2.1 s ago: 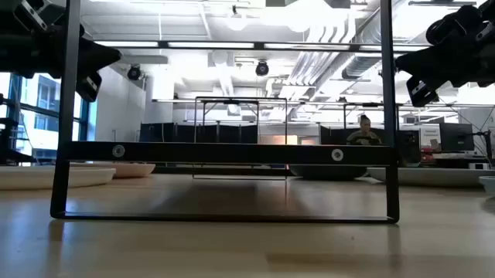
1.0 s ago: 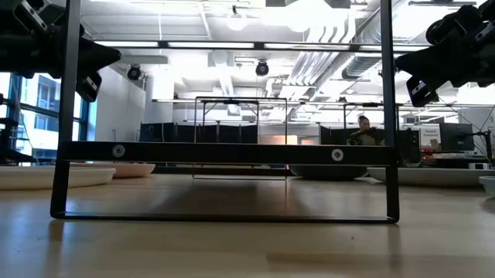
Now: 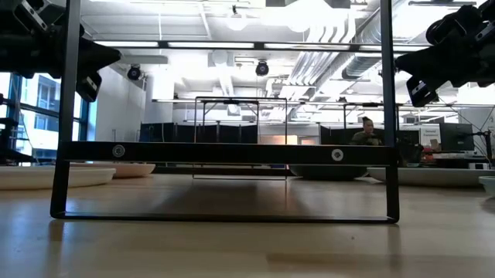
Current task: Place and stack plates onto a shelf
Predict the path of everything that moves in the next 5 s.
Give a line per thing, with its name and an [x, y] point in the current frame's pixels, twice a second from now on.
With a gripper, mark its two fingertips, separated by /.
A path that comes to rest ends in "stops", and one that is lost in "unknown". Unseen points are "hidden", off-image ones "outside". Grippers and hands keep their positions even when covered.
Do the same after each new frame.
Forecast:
robot's right gripper: [397, 63]/[397, 63] [397, 63]/[397, 63] [397, 63]/[397, 63] [397, 63]/[397, 63] [397, 63]/[397, 63] [397, 63]/[397, 63] [397, 63]/[397, 63] [396, 10]/[396, 10] [380, 18]/[380, 20] [368, 115]/[386, 124] [356, 159]/[374, 165]

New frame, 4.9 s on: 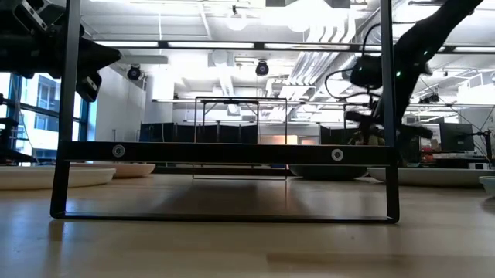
dark green plate: [328, 170] [328, 170] [329, 159] [327, 96] [306, 19] [275, 99] [259, 129] [252, 134] [245, 140] stops
robot's right gripper: [362, 156]/[380, 161] [357, 172]/[371, 176] [364, 163]/[364, 163] [358, 101]/[358, 101] [307, 16]/[307, 16] [318, 109]/[318, 109] [299, 139]/[299, 139] [280, 148]/[280, 148] [286, 150]/[286, 150] [282, 148]/[292, 154] [293, 154]/[294, 155]

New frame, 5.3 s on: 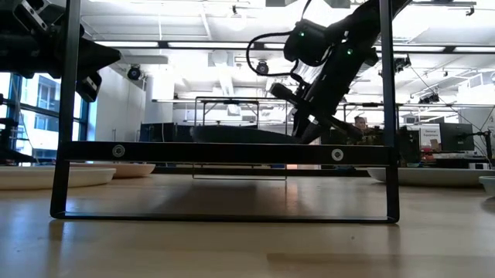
robot's left gripper: [119, 55]/[119, 55] [119, 55]/[119, 55] [119, 55]/[119, 55] [119, 55]/[119, 55] [119, 55]/[119, 55] [120, 53]/[120, 53] [124, 22]/[124, 22] [140, 45]/[145, 34] [131, 89]/[142, 78] [118, 139]/[130, 136] [112, 161]/[124, 161]
robot's right gripper: [290, 153]/[291, 154] [284, 142]/[284, 143] [283, 142]/[289, 145] [303, 134]/[315, 138] [341, 114]/[349, 120] [330, 42]/[331, 54] [330, 42]/[331, 55] [329, 46]/[331, 58] stops

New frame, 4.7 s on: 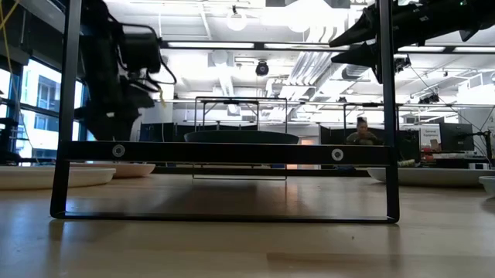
pink plate: [116, 168] [116, 168] [115, 168] [104, 158] [122, 122] [156, 85] [193, 47] [230, 9] [243, 1] [256, 23] [257, 30]
robot's left gripper: [113, 151]/[125, 151] [111, 165]/[122, 166] [116, 169]/[120, 170] [132, 148]/[132, 148] [149, 110]/[149, 110] [164, 68]/[164, 68] [191, 18]/[191, 18] outside outside outside outside
robot's right gripper: [329, 47]/[331, 59] [329, 47]/[331, 59] [329, 47]/[332, 59] [330, 51]/[332, 62] [330, 51]/[332, 62] [330, 49]/[332, 61] [329, 49]/[333, 60] [328, 41]/[330, 54] [330, 17]/[330, 34] [333, 12]/[333, 29] [334, 13]/[334, 30]

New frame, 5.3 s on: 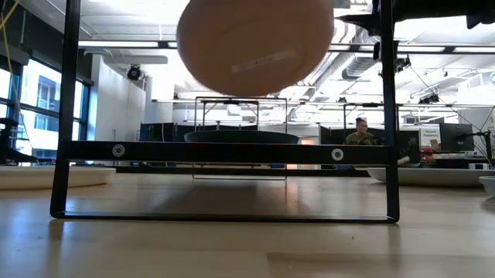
pink plate: [255, 31] [247, 31] [246, 36] [258, 36] [266, 40] [269, 39] [268, 44] [268, 49] [269, 67] [270, 85] [260, 99]
robot's left gripper: outside [221, 1]/[221, 1] [222, 2]/[222, 2] [237, 5]/[237, 5] [249, 9]/[249, 8] [254, 10]/[254, 10] [255, 14]/[253, 7] outside outside outside outside
robot's right gripper: outside/[333, 15] [331, 25]/[336, 45] [317, 28]/[322, 49] [312, 29]/[323, 64] [310, 38]/[319, 65] [311, 41]/[315, 54] [311, 41]/[314, 53] [310, 40]/[314, 52] [314, 35]/[318, 47] [328, 63]/[336, 79] [320, 85]/[328, 102]

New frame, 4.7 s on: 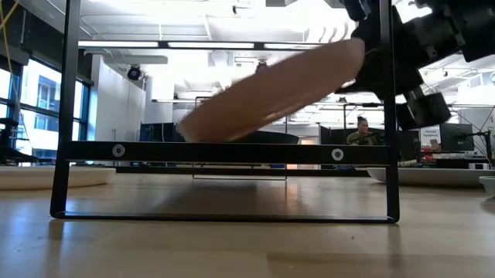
pink plate: [271, 93] [252, 104] [244, 116] [247, 120] stops
robot's right gripper: [325, 71]/[332, 88] [315, 90]/[323, 107] [316, 101]/[329, 126] [333, 113]/[348, 139] [402, 103]/[415, 121] [393, 70]/[402, 91] [352, 2]/[352, 26] [338, 9]/[339, 32] stops

